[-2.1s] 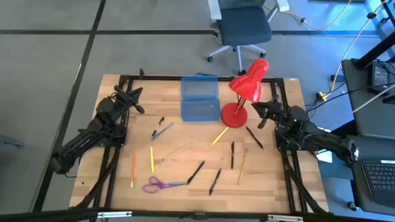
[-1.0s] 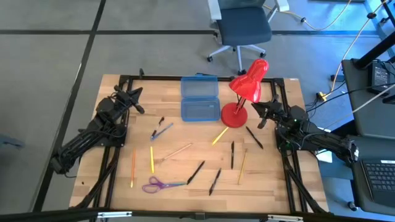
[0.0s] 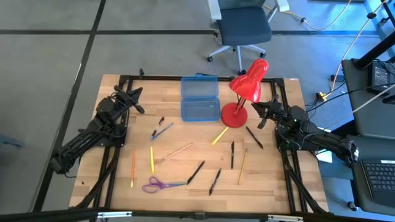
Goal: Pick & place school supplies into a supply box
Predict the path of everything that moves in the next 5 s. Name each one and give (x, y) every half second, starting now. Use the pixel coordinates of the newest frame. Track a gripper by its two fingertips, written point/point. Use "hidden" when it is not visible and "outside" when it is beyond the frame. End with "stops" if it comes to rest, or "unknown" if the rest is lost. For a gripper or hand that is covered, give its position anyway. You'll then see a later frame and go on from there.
robot's left gripper: (143, 88)/(143, 88) (143, 88)/(143, 88) (143, 88)/(143, 89) (143, 88)/(143, 88) (142, 88)/(142, 88) (144, 90)/(145, 90) (145, 89)/(148, 92) (154, 95)/(157, 98) (153, 119)/(157, 121) (152, 131)/(156, 133) (150, 133)/(154, 135)

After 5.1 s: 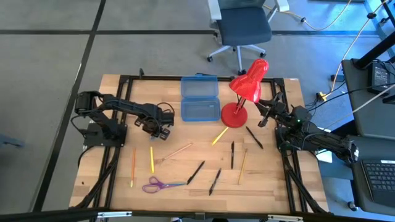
robot's left gripper: (151, 134)/(154, 135) (151, 131)/(152, 131) (181, 103)/(181, 103) (194, 103)/(194, 104) (193, 108)/(193, 109) (192, 107)/(193, 108) (188, 105)/(189, 107) (176, 106)/(177, 108) (155, 124)/(159, 127) (154, 135)/(158, 139) (153, 137)/(156, 140)

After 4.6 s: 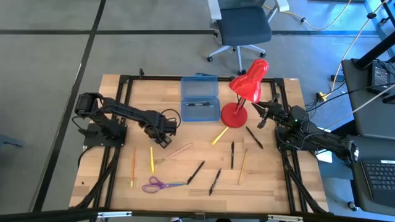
blue pen: hidden hidden hidden (180, 108) (196, 96) (199, 101) (199, 105) stops
robot's left gripper: (154, 135)/(158, 139) (153, 137)/(156, 140) (155, 138)/(155, 139) (177, 115)/(177, 115) (190, 103)/(190, 104) (189, 107)/(189, 108) (189, 107)/(190, 108) (188, 105)/(188, 108) (191, 100)/(192, 106) (194, 94)/(196, 100) (192, 100)/(194, 105)
robot's right gripper: (252, 103)/(253, 101) (252, 103)/(253, 101) (252, 103)/(253, 101) (252, 102)/(253, 100) (253, 102)/(254, 100) (252, 102)/(254, 100) (252, 102)/(253, 100) (252, 102)/(253, 100) (254, 104)/(254, 102) (251, 119)/(252, 118) (250, 129)/(251, 129)

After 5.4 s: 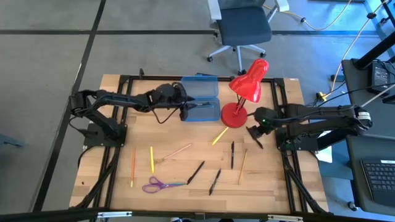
black pen: (254, 138) (254, 138) (254, 138) hidden hidden hidden (220, 120) (209, 110) (201, 108) (198, 110) (197, 111)
robot's left gripper: (195, 100)/(197, 105) (196, 103)/(198, 108) (196, 103)/(198, 108) (195, 104)/(197, 109) (195, 104)/(197, 109) (190, 106)/(192, 111) (180, 110)/(182, 115) (176, 116)/(178, 121) (174, 121)/(176, 125) (167, 128)/(169, 132) (173, 142)/(175, 146)
robot's right gripper: (251, 136)/(256, 133) (257, 142)/(262, 140) (259, 145)/(264, 142) (257, 147)/(261, 145) (258, 146)/(260, 145) (255, 144)/(256, 143) (225, 126)/(225, 124) (211, 112)/(212, 110) (204, 109)/(205, 107) (205, 111)/(205, 109) (205, 112)/(205, 108)

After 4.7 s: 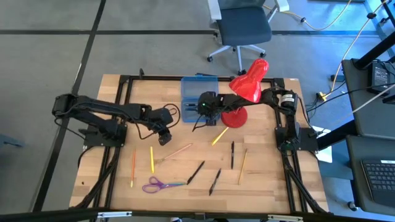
pink pencil: (177, 152) (177, 152) (177, 152) (177, 152) (177, 152) (177, 150) (179, 145) (186, 127) (192, 112) (195, 111) (197, 109)
robot's left gripper: (169, 132)/(171, 136) (174, 149)/(176, 153) (170, 155)/(173, 159) (167, 156)/(170, 159) (168, 156)/(169, 157) (169, 155)/(169, 156) (170, 150)/(170, 150) (174, 136)/(174, 137) (191, 112)/(191, 112) (197, 108)/(197, 108) (194, 111)/(194, 111)
robot's right gripper: (205, 111)/(205, 109) (204, 112)/(205, 108) (204, 112)/(205, 108) (204, 112)/(205, 108) (204, 112)/(204, 108) (204, 109)/(205, 104) (207, 113)/(207, 109) (218, 123)/(218, 119) (223, 132)/(222, 127) (221, 132)/(220, 128) (221, 137)/(219, 133)

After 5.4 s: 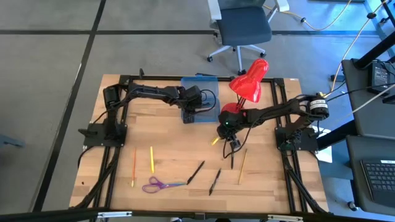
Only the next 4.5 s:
yellow marker: (220, 136) (220, 136) (220, 136) (220, 136) (218, 136) (205, 117) (203, 111) (201, 106) stops
robot's left gripper: (195, 110)/(195, 111) (195, 110)/(195, 111) (195, 109)/(195, 112) (197, 102)/(197, 106) (181, 108)/(182, 111) (173, 127)/(174, 131) (168, 136)/(169, 140) (167, 140)/(168, 144) (164, 143)/(167, 145) (157, 151)/(161, 153)
robot's right gripper: (221, 139)/(219, 135) (220, 138)/(219, 134) (220, 138)/(219, 133) (220, 138)/(219, 135) (218, 136)/(217, 135) (204, 117)/(204, 116) (202, 102)/(203, 101) (201, 107)/(201, 106) stops

